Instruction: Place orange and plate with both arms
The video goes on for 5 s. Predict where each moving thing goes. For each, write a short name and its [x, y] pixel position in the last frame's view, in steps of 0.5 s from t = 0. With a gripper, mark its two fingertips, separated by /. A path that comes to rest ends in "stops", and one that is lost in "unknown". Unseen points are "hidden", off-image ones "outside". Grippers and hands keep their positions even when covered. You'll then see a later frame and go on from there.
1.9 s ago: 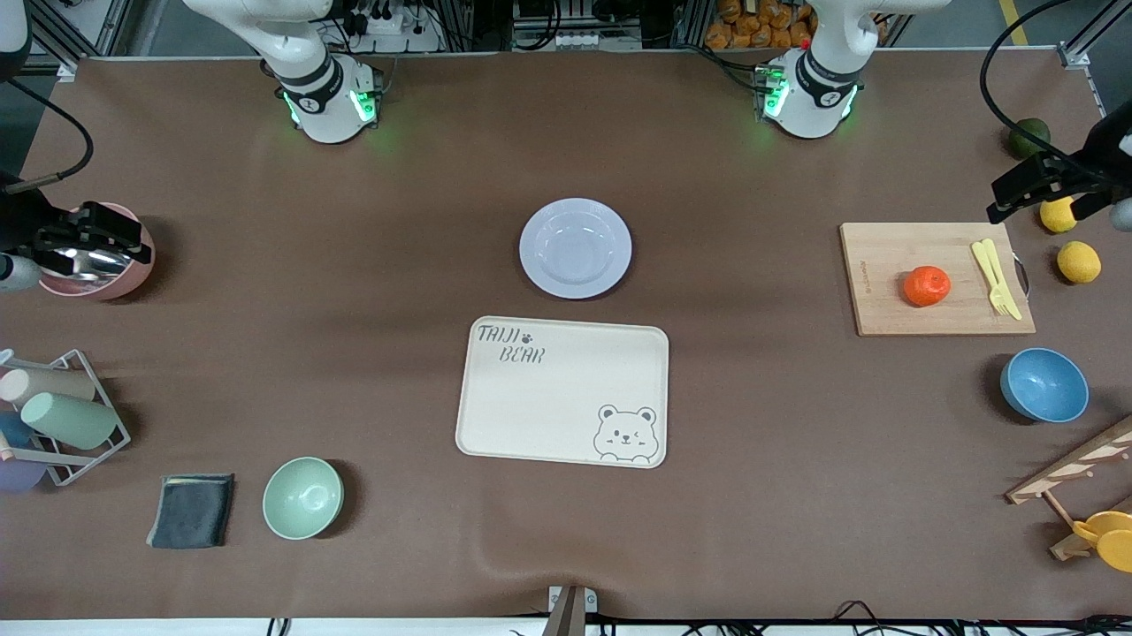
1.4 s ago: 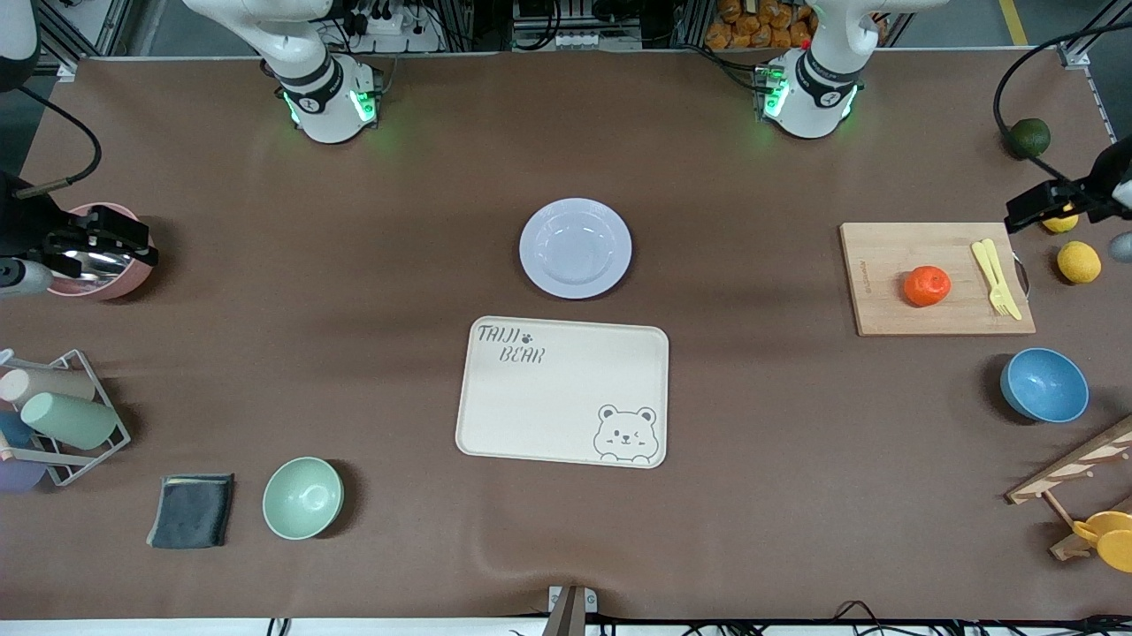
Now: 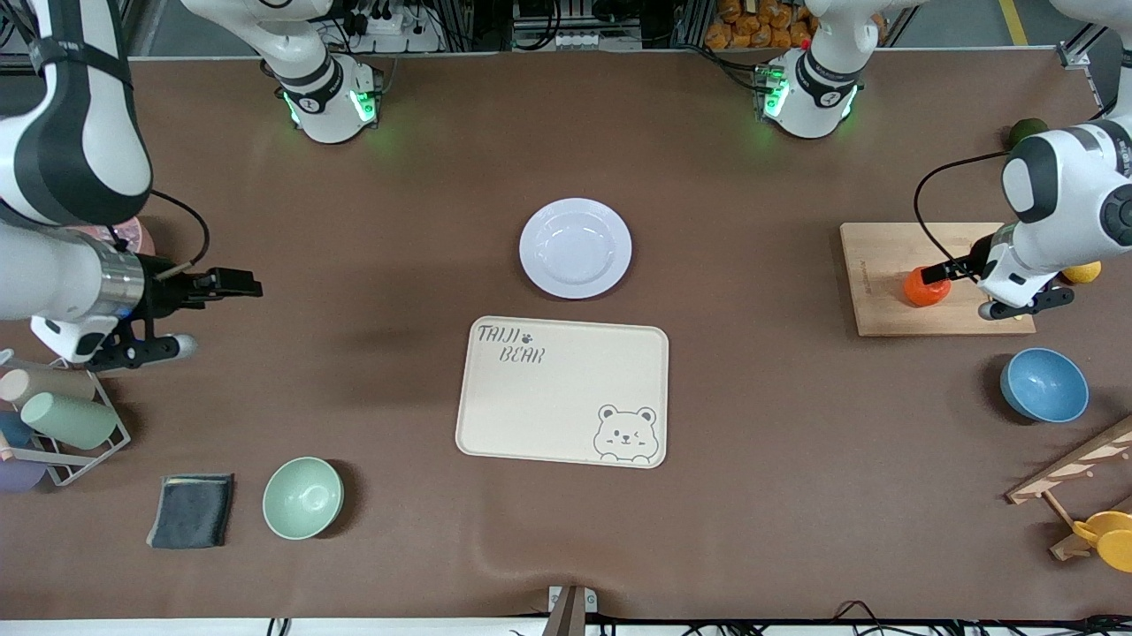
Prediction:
orange: [927, 286] [927, 286] [927, 286] [927, 286] [902, 303] [818, 304] hidden hidden hidden hidden [568, 249]
robot's left gripper: [928, 279]/[975, 267] [917, 287]/[962, 275] [910, 290]/[954, 279] [912, 290]/[944, 282] [902, 303]/[939, 300] [797, 308]/[834, 304] [686, 281]/[721, 269] [602, 259]/[632, 242] [560, 258]/[586, 238] [552, 263]/[585, 236] [589, 286]/[629, 254]
robot's right gripper: [205, 301]/[258, 289] [221, 313]/[271, 302] [245, 313]/[290, 303] [268, 314]/[310, 305] [288, 308]/[328, 300] [313, 308]/[347, 303] [340, 305]/[368, 302] [359, 305]/[383, 300] [374, 303]/[399, 298] [401, 301]/[421, 295] [418, 296]/[437, 289]

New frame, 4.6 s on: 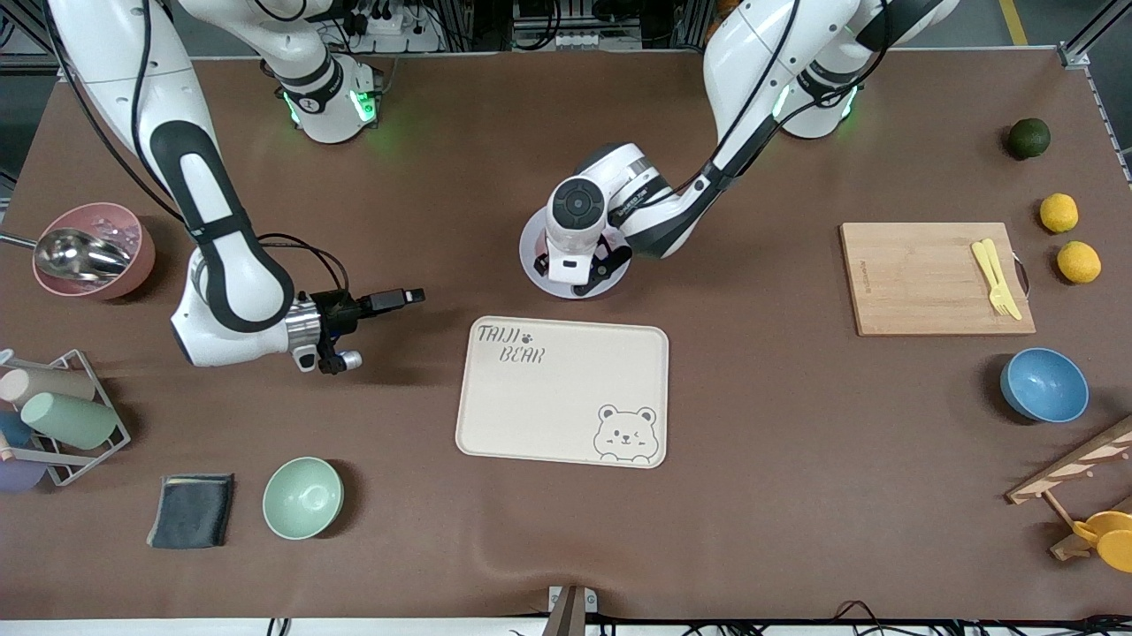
orange: hidden [568, 249] [568, 249] [568, 249] [570, 250] [574, 252] [579, 254] [588, 254] [612, 249] [610, 251] [581, 302]
pale lavender plate: [575, 247] [575, 247] [575, 247] [575, 247] [576, 247] [578, 247] [580, 247] [584, 246] [599, 238] [596, 238] [566, 288]
robot's left gripper: [551, 266]/[584, 238] [625, 296]/[669, 264] [799, 324]/[854, 300] [934, 282]/[1002, 269] [987, 251]/[1061, 244] [988, 248]/[1062, 241] stops
robot's right gripper: [404, 300]/[424, 293] [424, 294]/[442, 286] [467, 287]/[483, 272] [501, 275]/[518, 263] [506, 271]/[522, 260] [522, 264]/[536, 255] [533, 260]/[534, 259] [540, 257]/[541, 256] [556, 244]/[557, 243] [548, 247]/[548, 246] [511, 293]/[511, 292]

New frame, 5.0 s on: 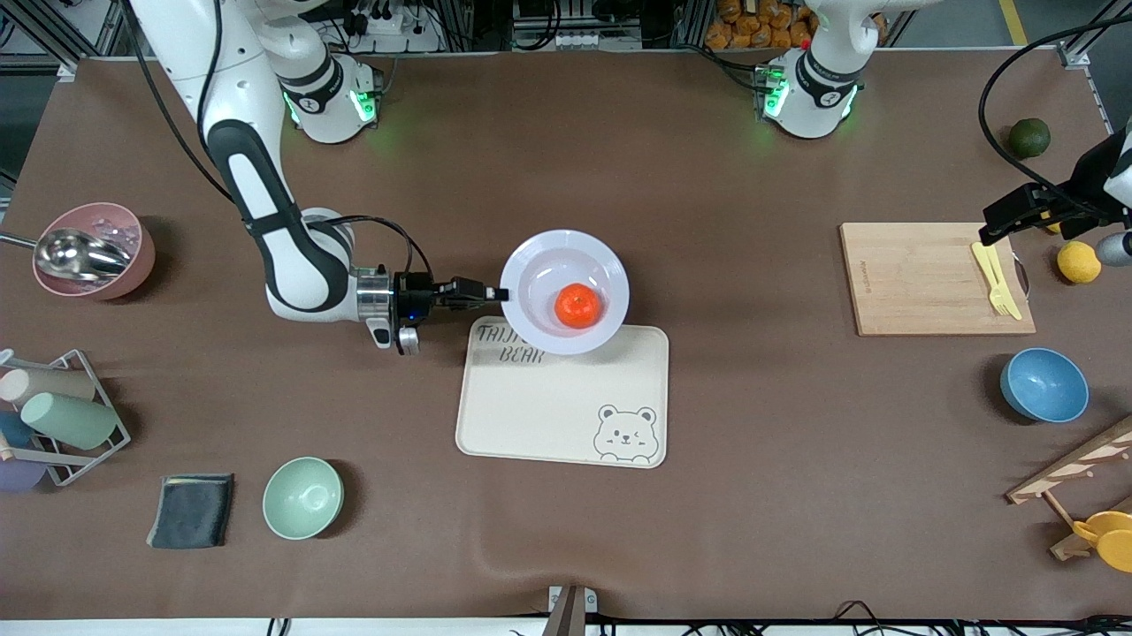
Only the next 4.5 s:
orange: [578, 306] [577, 368] [575, 391] stops
pale lavender plate: [564, 291] [564, 354] [564, 377] stops
robot's right gripper: [510, 296]/[510, 295] [513, 349]/[513, 348] [515, 371]/[515, 370] [508, 378]/[513, 376] [500, 373]/[509, 371] [484, 369]/[497, 369] [422, 352]/[445, 351] [316, 340]/[345, 333] [222, 311]/[265, 296] [136, 278]/[196, 264]

